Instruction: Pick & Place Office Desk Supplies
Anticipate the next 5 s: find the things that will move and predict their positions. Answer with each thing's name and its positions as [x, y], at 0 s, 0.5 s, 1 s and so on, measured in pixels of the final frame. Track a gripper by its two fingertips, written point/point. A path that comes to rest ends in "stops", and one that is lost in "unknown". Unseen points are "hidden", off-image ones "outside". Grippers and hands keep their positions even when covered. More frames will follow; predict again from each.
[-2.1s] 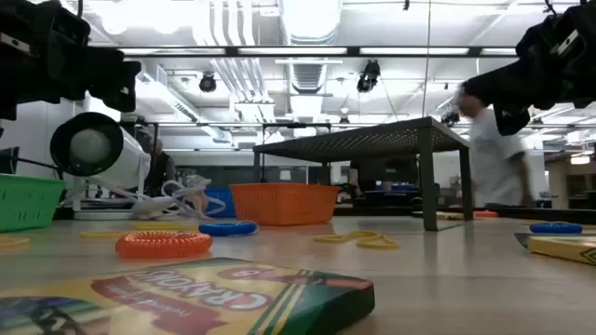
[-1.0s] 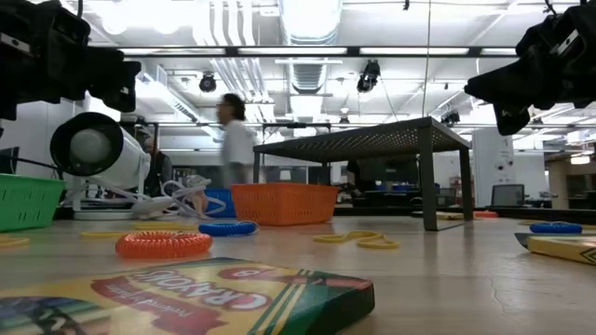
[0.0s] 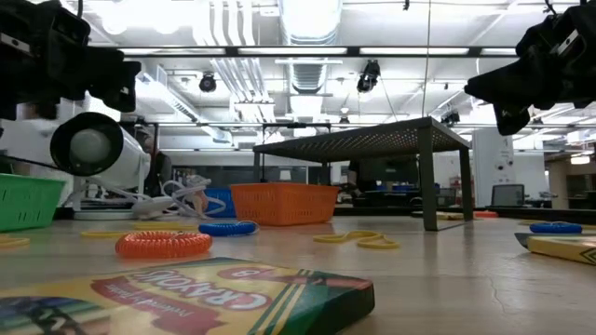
robot's right gripper: [467, 87]/[464, 91] [477, 53]/[473, 58] [475, 1]/[471, 7] [470, 21]/[469, 26] [510, 82]/[510, 82] [511, 101]/[511, 101] [516, 104]/[516, 104] [528, 132]/[528, 132] [557, 166]/[557, 166] [538, 178]/[538, 178] [553, 169]/[553, 169]

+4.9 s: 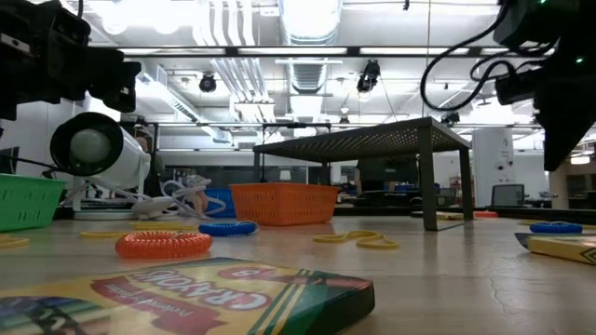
yellow rubber band: [553, 224] [553, 224] [553, 224] [553, 224] [553, 224] [552, 218] [550, 209] [548, 200] [542, 157] [493, 95] [424, 54]
robot's right gripper: [551, 171]/[551, 171] [547, 175]/[547, 175] [533, 193]/[542, 191] [532, 215]/[543, 210] [534, 229]/[546, 226] [534, 230]/[539, 229] [534, 230]/[534, 229] [525, 196]/[525, 196] [525, 138]/[525, 138] [490, 79]/[490, 79] [400, 37]/[400, 37]

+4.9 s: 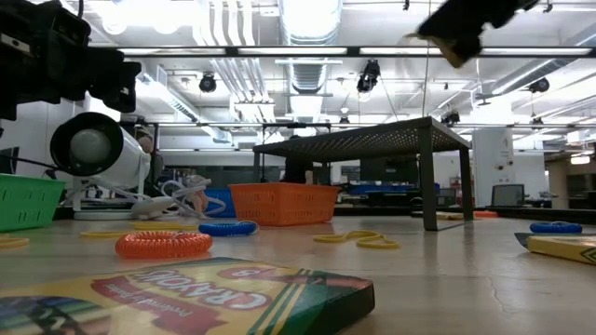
yellow rubber band: [436, 48] [345, 93] [290, 128] [281, 157] [275, 180] [277, 180] hidden hidden hidden hidden hidden
robot's right gripper: [416, 37]/[415, 37] [340, 72]/[340, 72] [286, 103]/[286, 103] [270, 147]/[270, 147] [270, 171]/[270, 171] [273, 169]/[274, 169] [272, 170]/[274, 169] [262, 135]/[264, 135] [286, 100]/[288, 99] [325, 93]/[325, 93] [378, 105]/[370, 104]

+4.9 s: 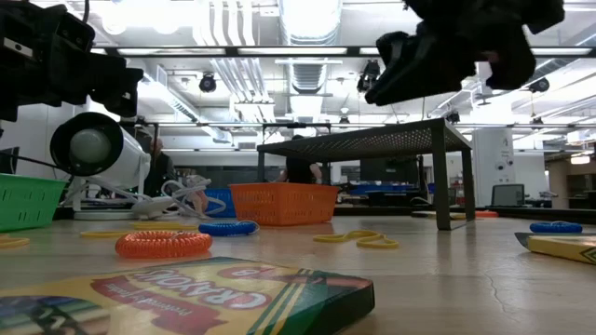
yellow rubber band: [358, 239] [358, 239] [358, 239] [358, 239] [358, 239] [358, 239] [358, 239] [356, 239] [349, 216] [339, 180] [329, 143]
robot's right gripper: [374, 105]/[367, 103] [376, 134]/[365, 128] [459, 133]/[447, 132] [465, 119]/[442, 114] [403, 182]/[385, 169] [389, 212]/[369, 201] [389, 249]/[374, 241] [391, 253]/[381, 248] [388, 252]/[387, 252] [371, 177]/[371, 177] [345, 65]/[345, 65]

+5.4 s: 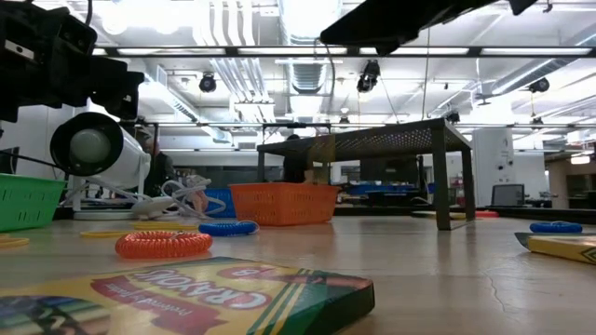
yellow rubber band: [321, 112] [331, 95] [314, 117] [296, 140] [284, 166] [279, 185] [280, 188] hidden hidden hidden hidden
robot's right gripper: [321, 41]/[321, 41] [306, 35]/[306, 35] [299, 44]/[299, 44] [291, 87]/[291, 87] [276, 139]/[276, 139] [273, 170]/[273, 170] [282, 171]/[282, 171] [283, 174]/[284, 172] [282, 173]/[282, 171] [261, 97]/[262, 95] [329, 22]/[328, 24]

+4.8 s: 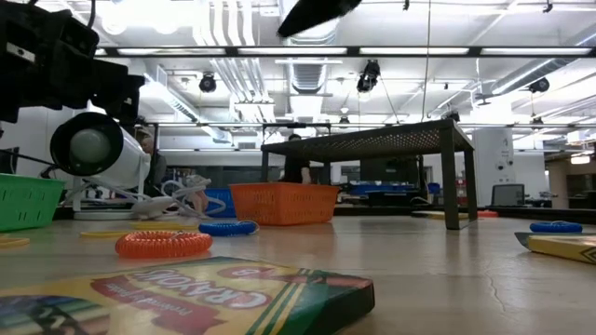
robot's right gripper: [282, 35]/[282, 36] [441, 38]/[440, 41] [589, 56]/[585, 60] outside outside outside outside outside outside outside outside

